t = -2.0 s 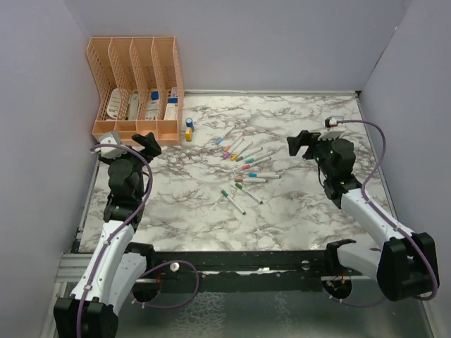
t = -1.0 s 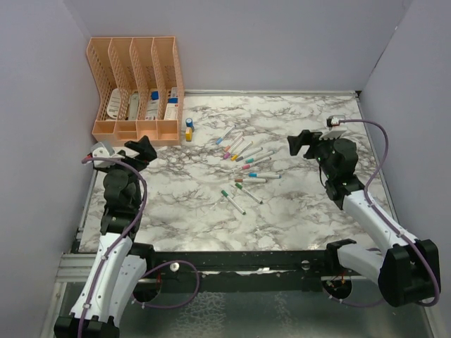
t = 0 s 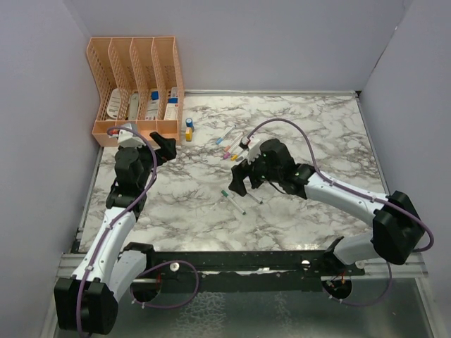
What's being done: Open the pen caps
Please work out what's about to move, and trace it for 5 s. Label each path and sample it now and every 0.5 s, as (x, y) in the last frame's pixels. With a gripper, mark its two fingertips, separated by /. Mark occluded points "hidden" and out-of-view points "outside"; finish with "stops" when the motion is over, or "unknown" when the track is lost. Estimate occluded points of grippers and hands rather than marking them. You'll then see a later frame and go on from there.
white marker with green tip: (234, 203) (234, 203) (234, 203) hidden (234, 203) (227, 193) (221, 184) (215, 176) (215, 173) stops
green marker cap: (224, 193) (224, 193) (224, 193) hidden hidden hidden (210, 172) (205, 165) (206, 162) hidden hidden
robot's left gripper: (152, 146)/(173, 139) (154, 151)/(175, 144) (157, 152)/(177, 145) (157, 155)/(178, 148) (158, 157)/(178, 150) (164, 152)/(183, 145) (187, 158)/(199, 150) (204, 161)/(214, 154) (208, 158)/(213, 154) (210, 157)/(211, 156) (212, 157)/(213, 156)
robot's right gripper: (230, 186)/(246, 172) (231, 190)/(248, 177) (231, 206)/(241, 195) (232, 211)/(240, 202) (232, 205)/(235, 202) (231, 202)/(232, 201) (220, 184)/(222, 183) (214, 176)/(215, 175) (214, 173)/(216, 172) (215, 172)/(216, 171) (207, 174)/(217, 165)

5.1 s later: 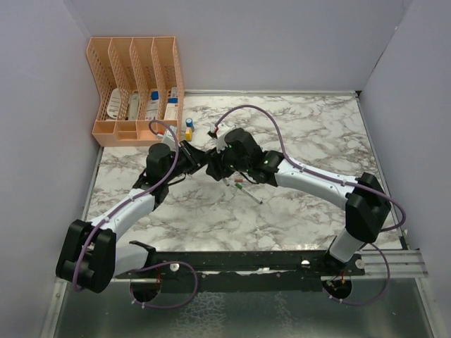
white marker with green tip: (219, 174) (219, 174) (231, 177) (249, 188) (269, 164) (283, 156) (290, 154) (291, 157) (290, 159) (285, 161) (285, 161)
robot's left gripper: (213, 156)/(215, 155) (213, 156)/(215, 155) (221, 152)/(223, 151) (198, 136)/(200, 135) (191, 156)/(193, 155) (189, 162)/(191, 161) (190, 164)/(193, 164) (190, 162)/(198, 161) (185, 158)/(197, 156) (181, 155)/(197, 152) (180, 156)/(202, 151)
robot's right gripper: (207, 172)/(215, 165) (212, 168)/(213, 167) (223, 167)/(224, 166) (237, 190)/(238, 189) (261, 154)/(263, 154) (277, 149)/(279, 149) (286, 148)/(288, 148) (289, 152)/(290, 153) (289, 157)/(290, 157) (283, 152)/(296, 153) (253, 161)/(268, 156)

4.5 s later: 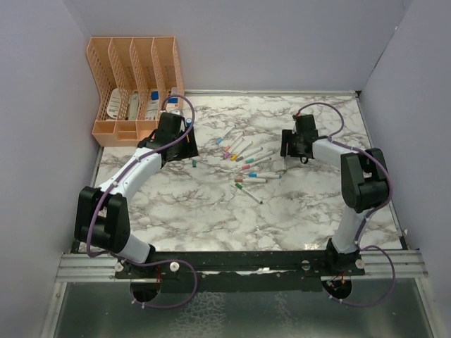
white marker with green tip: (249, 194) (249, 194) (249, 194) (249, 194) (247, 195) (245, 195) (236, 185) (230, 177) stops
green marker cap: (239, 186) (239, 186) (239, 186) (239, 186) (237, 186) (234, 186) (226, 175) (221, 166) (221, 163) hidden hidden
robot's left gripper: (181, 155)/(197, 152) (180, 156)/(202, 151) (182, 157)/(203, 151) (182, 159)/(203, 153) (181, 161)/(203, 155) (183, 160)/(204, 153) (206, 166)/(220, 156) (220, 163)/(231, 154) (223, 162)/(231, 156) (227, 159)/(228, 158) (228, 158)/(229, 157)
robot's right gripper: (283, 152)/(296, 153) (253, 162)/(267, 157) (247, 192)/(259, 185) (247, 200)/(256, 194) (249, 197)/(251, 195) (248, 199)/(249, 198) (236, 188)/(237, 187) (230, 179)/(231, 178) (229, 176)/(230, 176) (228, 175)/(229, 175) (221, 176)/(232, 169)

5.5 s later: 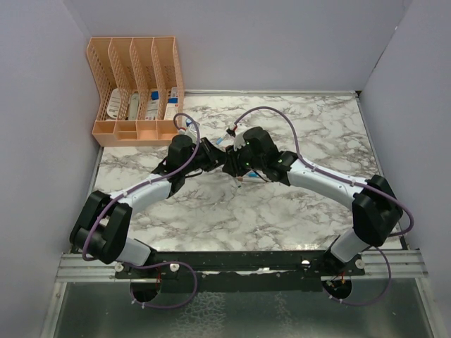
white marker with green tip: (231, 174) (235, 170) (252, 191) (280, 161) (293, 154) (295, 155) (294, 158) (293, 161) (293, 161) hidden hidden
robot's left gripper: (231, 158)/(232, 157) (231, 154)/(233, 153) (210, 132)/(211, 131) (190, 159)/(192, 159) (179, 164)/(181, 164) (177, 165)/(184, 163) (172, 160)/(184, 157) (170, 147)/(184, 143) (172, 146)/(186, 142) (179, 146)/(192, 142) (179, 148)/(192, 143)
robot's right gripper: (222, 170)/(225, 168) (227, 167)/(228, 166) (245, 184)/(246, 184) (278, 148)/(279, 148) (291, 148)/(293, 148) (295, 149)/(297, 150) (294, 153)/(295, 153) (290, 152)/(297, 152) (286, 136)/(299, 137) (251, 178)/(262, 172) (250, 186)/(261, 179)

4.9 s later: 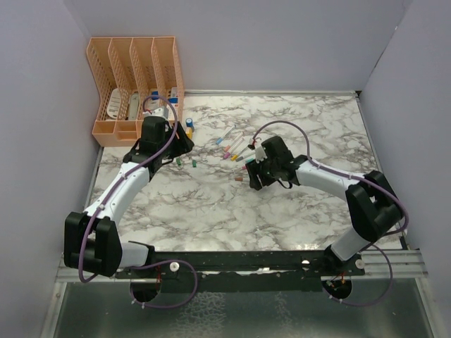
white marker with brown tip: (251, 180) (251, 180) (251, 180) (251, 180) (250, 179) (250, 178) (249, 178) hidden (247, 182) (238, 182) (233, 175)
brown marker cap: (239, 180) (239, 180) (239, 180) (239, 180) (238, 179) (237, 175) (237, 174) hidden (237, 173) (228, 171) (226, 163)
robot's left gripper: (179, 148)/(192, 143) (180, 148)/(192, 143) (180, 148)/(193, 143) (180, 148)/(193, 144) (180, 148)/(193, 144) (180, 148)/(193, 144) (180, 149)/(193, 144) (180, 150)/(193, 145) (181, 150)/(194, 145) (210, 159)/(220, 153) (220, 160)/(229, 155)
robot's right gripper: (251, 185)/(261, 179) (250, 186)/(260, 179) (250, 186)/(260, 180) (248, 183)/(258, 176) (247, 182)/(257, 175) (247, 183)/(257, 177) (246, 186)/(254, 180) (243, 188)/(250, 184) (245, 183)/(245, 182) (236, 181)/(237, 180) (231, 171)/(232, 171)

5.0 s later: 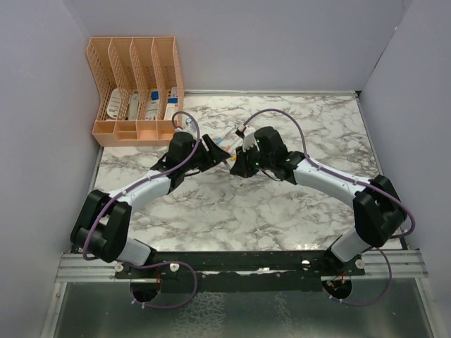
white marker with brown tip: (233, 175) (233, 174) (234, 174) (235, 173) (239, 169) (254, 179) (269, 162) (279, 158) (289, 155) (298, 153) (303, 153)
brown marker cap: (225, 163) (225, 162) hidden hidden hidden hidden hidden hidden hidden (185, 164) (185, 164)
robot's left gripper: (221, 160)/(229, 155) (225, 160)/(230, 157) (228, 157)/(229, 157) (233, 157)/(234, 157) (233, 156)/(234, 155) (206, 125)/(207, 124) (192, 159)/(194, 159) (185, 163)/(186, 163) (183, 162)/(188, 162) (181, 157)/(188, 156) (183, 144)/(190, 142)
robot's right gripper: (231, 171)/(232, 171) (231, 171)/(231, 171) (227, 173)/(234, 168) (226, 172)/(231, 169) (229, 170)/(230, 169) (243, 190)/(244, 189) (264, 153)/(266, 152) (274, 151)/(276, 150) (286, 148)/(287, 147) (295, 145)/(297, 145) (303, 148)/(304, 148)

